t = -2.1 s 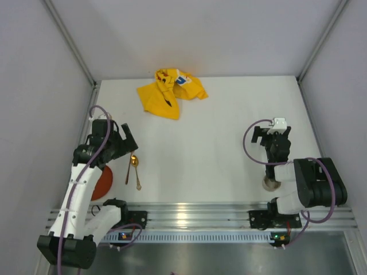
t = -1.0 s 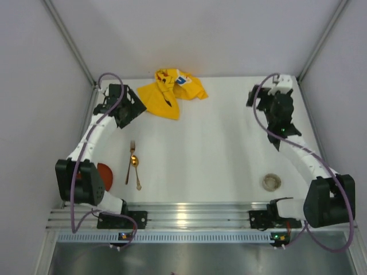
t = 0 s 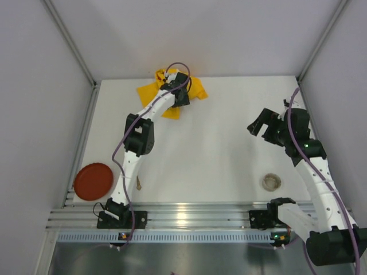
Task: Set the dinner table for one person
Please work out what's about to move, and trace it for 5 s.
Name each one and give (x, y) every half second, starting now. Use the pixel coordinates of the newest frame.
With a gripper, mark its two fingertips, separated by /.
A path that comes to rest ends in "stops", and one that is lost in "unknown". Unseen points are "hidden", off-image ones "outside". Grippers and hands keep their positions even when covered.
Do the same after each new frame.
yellow Pikachu placemat: (171, 93) (171, 93) (179, 124) (182, 139) (182, 139) (188, 139) (208, 140) (222, 146) (226, 147) (226, 146) (222, 132)
robot's left gripper: (168, 108)/(182, 105) (170, 110)/(170, 110) (177, 143)/(177, 143) (164, 156)/(182, 162) (165, 156)/(183, 161) (165, 158)/(180, 162) (165, 164)/(179, 168) (178, 161)/(196, 164) (191, 169)/(203, 173) (190, 167)/(192, 167) (191, 133)/(191, 133)
robot's right gripper: (249, 127)/(267, 134) (246, 131)/(264, 138) (233, 115)/(250, 122) (200, 118)/(214, 126) (184, 123)/(195, 128) (193, 128)/(193, 128) (232, 132)/(232, 132) (258, 147)/(258, 147) (258, 150)/(259, 150) (259, 150)/(259, 150) (257, 124)/(257, 124)

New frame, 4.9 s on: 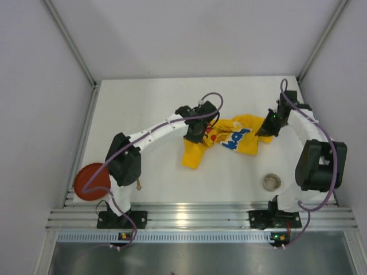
yellow Pikachu placemat: (224, 136) (207, 110) (205, 151) (205, 151) (205, 149) (206, 142) stops
gold spoon: (136, 171) (136, 171) (136, 171) (136, 171) (136, 171) (136, 171) (136, 171) (136, 171) (136, 167) (138, 157) (175, 124)
robot's left gripper: (192, 141)/(192, 141) (160, 106)/(160, 106) (147, 159)/(168, 163) (159, 156)/(179, 158) (164, 150)/(184, 150) (157, 146)/(177, 144) (135, 160)/(153, 153) (131, 177)/(144, 171) (137, 172)/(140, 170) (137, 167)/(137, 167) (173, 113)/(173, 113)
robot's right gripper: (257, 135)/(257, 135) (269, 105)/(269, 105) (258, 152)/(272, 165) (254, 136)/(267, 148) (245, 134)/(258, 145) (244, 121)/(257, 131) (244, 106)/(256, 118) (240, 124)/(254, 135) (241, 124)/(254, 135) (238, 124)/(251, 134) (197, 127)/(206, 132)

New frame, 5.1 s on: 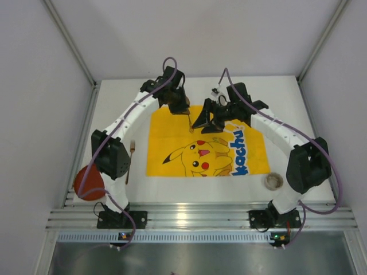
gold spoon: (189, 113) (197, 117) (200, 120) (214, 124) (235, 133) (236, 142) stops
gold fork: (130, 161) (130, 161) (130, 161) (130, 161) (130, 161) (130, 161) (130, 161) (133, 161) (146, 152) (165, 139) (165, 141)
robot's left gripper: (188, 113)/(188, 113) (200, 119)/(200, 119) (199, 119)/(199, 119) (186, 122)/(197, 119) (138, 145)/(155, 137) (129, 155)/(146, 147) (121, 160)/(135, 155) (132, 159)/(134, 158) (133, 156)/(133, 156) (163, 134)/(163, 134) (158, 137)/(170, 137)
robot's right gripper: (192, 127)/(201, 132) (193, 128)/(200, 131) (198, 132)/(198, 132) (221, 136)/(221, 136) (237, 147)/(237, 147) (239, 148)/(250, 155) (242, 142)/(257, 149) (243, 144)/(258, 152) (243, 144)/(258, 152) (245, 142)/(260, 150) (246, 143)/(261, 151)

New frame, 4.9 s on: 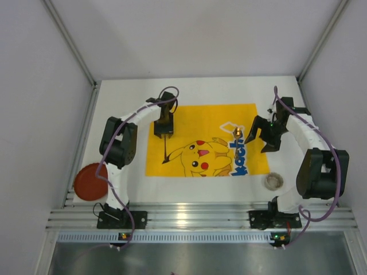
red round plate: (93, 182) (93, 182) (93, 182) (96, 179) (112, 143) (190, 132) (198, 138) stops
small grey cup: (274, 181) (274, 181) (274, 181) (274, 181) (274, 181) (274, 181) (274, 181) (274, 181) (273, 181) (274, 176) (276, 154)
robot's left gripper: (161, 137)/(169, 137) (108, 153)/(124, 147) (101, 172)/(113, 165) (111, 167)/(111, 167) (131, 135)/(131, 135) (208, 134)/(208, 134) (213, 145)/(220, 147) (210, 138)/(226, 141) (187, 153)/(203, 156) (181, 155)/(196, 158) (172, 157)/(188, 160)
robot's right gripper: (246, 143)/(261, 151) (242, 144)/(258, 152) (242, 149)/(259, 155) (245, 154)/(262, 161) (247, 157)/(265, 164) (250, 157)/(268, 165) (258, 163)/(279, 173) (259, 176)/(279, 188) (258, 173)/(275, 183) (266, 176)/(266, 176) (274, 150)/(274, 151)

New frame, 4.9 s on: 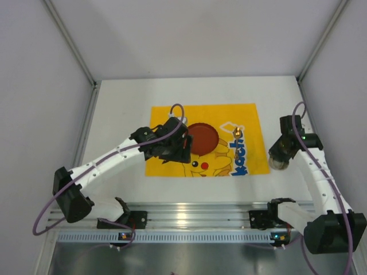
small grey cup: (279, 162) (258, 115) (240, 108) (236, 111) hidden (236, 111) stops
robot's left gripper: (174, 158)/(190, 160) (147, 152)/(169, 153) (145, 148)/(167, 149) (125, 144)/(145, 141) (124, 146)/(143, 144) (126, 136)/(144, 135) (116, 137)/(133, 134) (120, 137)/(138, 135) stops
robot's right gripper: (273, 157)/(274, 157) (250, 108)/(251, 109) (231, 110)/(231, 110) (224, 107)/(240, 112) (225, 117)/(245, 118) (243, 141)/(263, 142) (252, 146)/(271, 147) (247, 150)/(268, 149) (252, 148)/(273, 146) (251, 136)/(270, 133) (250, 132)/(270, 128)

